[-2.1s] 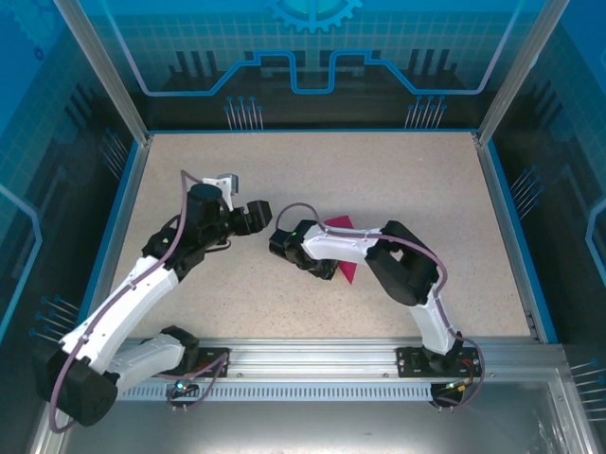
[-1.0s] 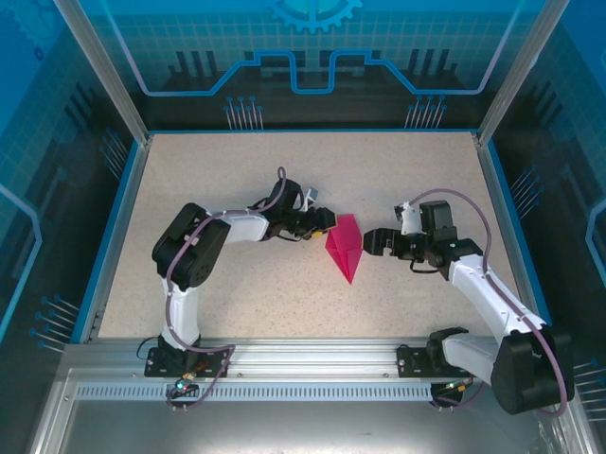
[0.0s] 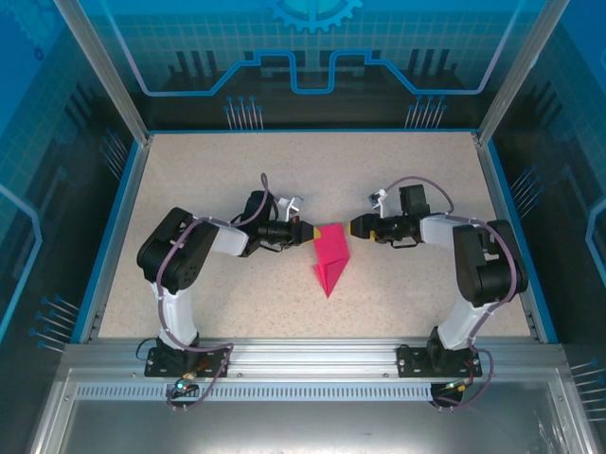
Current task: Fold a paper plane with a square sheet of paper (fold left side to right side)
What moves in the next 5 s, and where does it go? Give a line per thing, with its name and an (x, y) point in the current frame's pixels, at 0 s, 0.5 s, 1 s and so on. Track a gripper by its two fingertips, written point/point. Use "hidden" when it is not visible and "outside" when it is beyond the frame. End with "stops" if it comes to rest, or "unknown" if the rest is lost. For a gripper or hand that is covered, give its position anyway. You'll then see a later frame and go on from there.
pink folded paper plane: (330, 256) (330, 257) (330, 257) (330, 257) (326, 261) (323, 265) (322, 265) (320, 265) (321, 261) (323, 255) (322, 251)
robot's left gripper: (319, 236)/(319, 236) (319, 237)/(319, 237) (318, 238)/(318, 238) (299, 226)/(313, 229) (314, 267)/(335, 280) (318, 270)/(339, 285) (319, 275)/(332, 286) (322, 280)/(327, 283) (322, 281)/(322, 281) (326, 271)/(327, 271) (327, 265)/(327, 265)
robot's right gripper: (346, 230)/(356, 233) (339, 231)/(345, 233) (341, 236)/(341, 236) (343, 235)/(343, 235) (339, 242)/(339, 242) (338, 243)/(338, 243) (337, 243)/(337, 243) (337, 243)/(337, 243) (335, 238)/(342, 241) (357, 225)/(371, 229) (352, 247)/(366, 250)

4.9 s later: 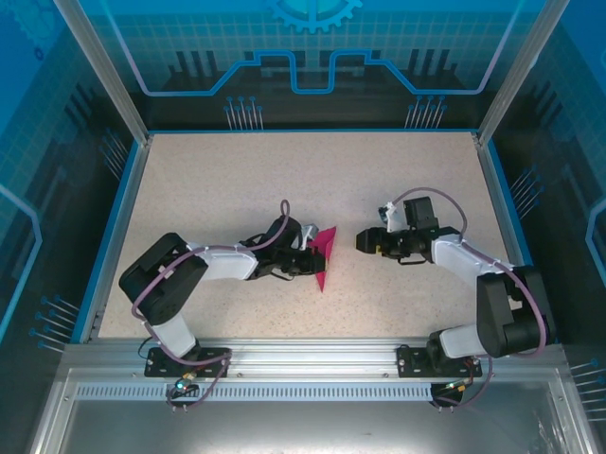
robot's left gripper: (326, 267)/(326, 267) (324, 263)/(324, 263) (319, 263)/(319, 263) (315, 263)/(315, 263) (314, 264)/(314, 264) (312, 264)/(315, 262) (307, 255)/(313, 249) (310, 250)/(310, 250) (312, 246)/(312, 246) stops
robot's right gripper: (355, 244)/(369, 247) (337, 254)/(349, 257) (330, 252)/(340, 255) (322, 245)/(331, 248) (320, 245)/(329, 248) (320, 245)/(329, 248) (320, 245)/(329, 248) (319, 244)/(329, 248) (316, 231)/(334, 237) stops

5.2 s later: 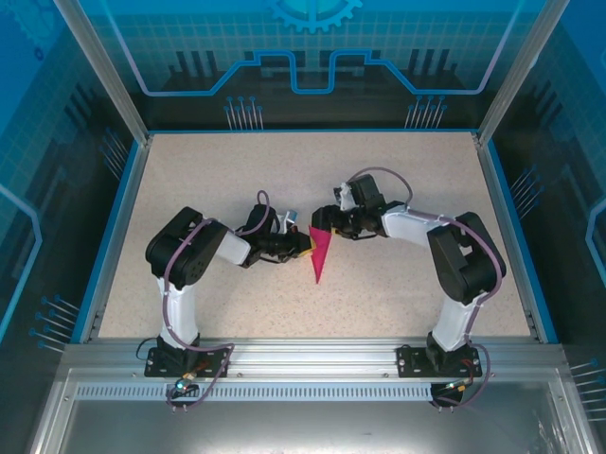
robot's left gripper: (314, 247)/(314, 247) (314, 247)/(314, 247) (315, 247)/(315, 247) (309, 248)/(312, 246) (311, 248)/(314, 246) (319, 263)/(323, 260) (318, 267)/(322, 264) (318, 269)/(322, 267) stops
robot's right gripper: (312, 225)/(327, 230) (309, 226)/(324, 232) (310, 231)/(326, 235) (311, 232)/(327, 236) (311, 232)/(327, 236) (311, 232)/(327, 236) (312, 232)/(327, 236) (312, 232)/(327, 236) (322, 226)/(333, 229) (317, 241)/(322, 243) (318, 243)/(322, 245)

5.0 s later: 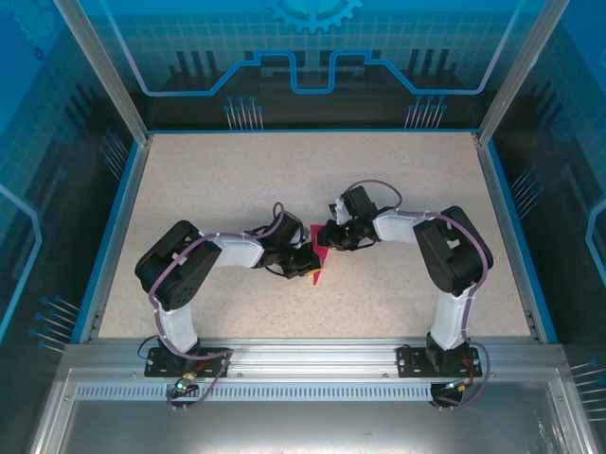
robot's left gripper: (319, 270)/(319, 270) (319, 270)/(319, 270) (319, 270)/(319, 270) (319, 270)/(319, 270) (319, 270)/(319, 270) (315, 272)/(318, 270) (320, 276)/(323, 275) (319, 279)/(322, 278) (318, 280)/(321, 278) (314, 282)/(318, 280) (307, 281)/(310, 280)
robot's right gripper: (318, 243)/(322, 245) (321, 241)/(326, 242) (328, 229)/(333, 230) (342, 210)/(347, 212) (320, 233)/(324, 234) (317, 246)/(321, 247) stops

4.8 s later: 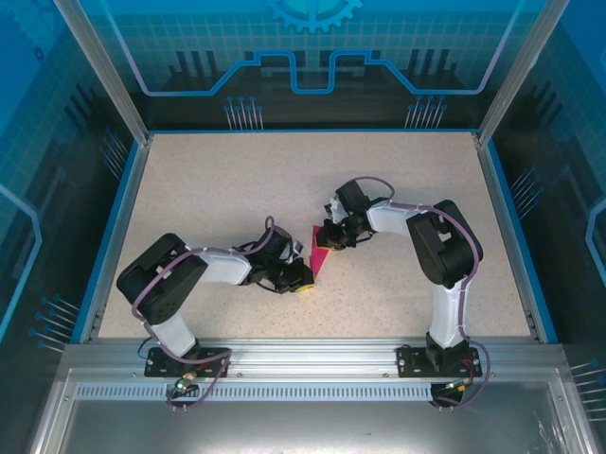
robot's left gripper: (312, 285)/(314, 284) (321, 264)/(324, 262) (321, 273)/(324, 272) (313, 284)/(315, 283) (305, 276)/(309, 275) (285, 249)/(292, 247) (275, 245)/(285, 243) (268, 243)/(281, 239) (264, 242)/(285, 237) stops
robot's right gripper: (318, 246)/(321, 247) (318, 246)/(321, 247) (318, 246)/(321, 247) (318, 246)/(321, 247) (320, 229)/(332, 231) (326, 246)/(347, 246) (328, 248)/(328, 248) (338, 260)/(341, 261) (338, 247)/(356, 246) (318, 267)/(341, 263) (327, 266)/(337, 264)

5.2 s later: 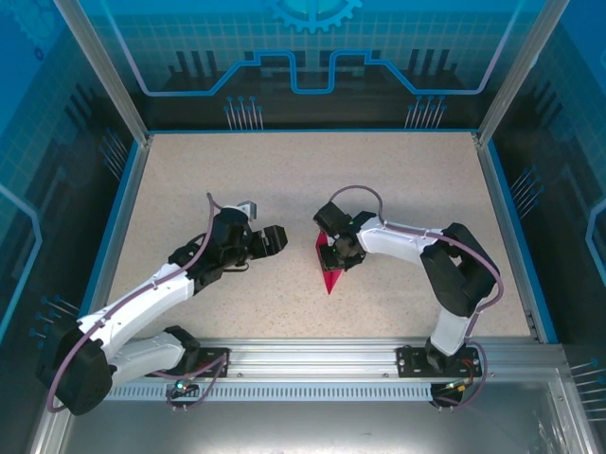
pink folded paper plane: (329, 255) (335, 230) (345, 196) (347, 200) stops
robot's left gripper: (260, 240)/(283, 235) (258, 240)/(283, 235) (256, 240)/(285, 238) (256, 241)/(285, 239) (255, 243)/(284, 242) (247, 238)/(276, 234) (218, 215)/(250, 207) (198, 210)/(233, 206) (203, 214)/(236, 215) (198, 218)/(230, 218) (196, 213)/(227, 212)
robot's right gripper: (328, 266)/(335, 265) (330, 258)/(331, 258) (344, 206)/(344, 206) (346, 214)/(347, 214) (341, 215)/(348, 215) (340, 207)/(358, 205) (386, 204)/(420, 204) (405, 226)/(439, 225) (393, 214)/(425, 209) (388, 217)/(419, 211) (389, 216)/(420, 210)

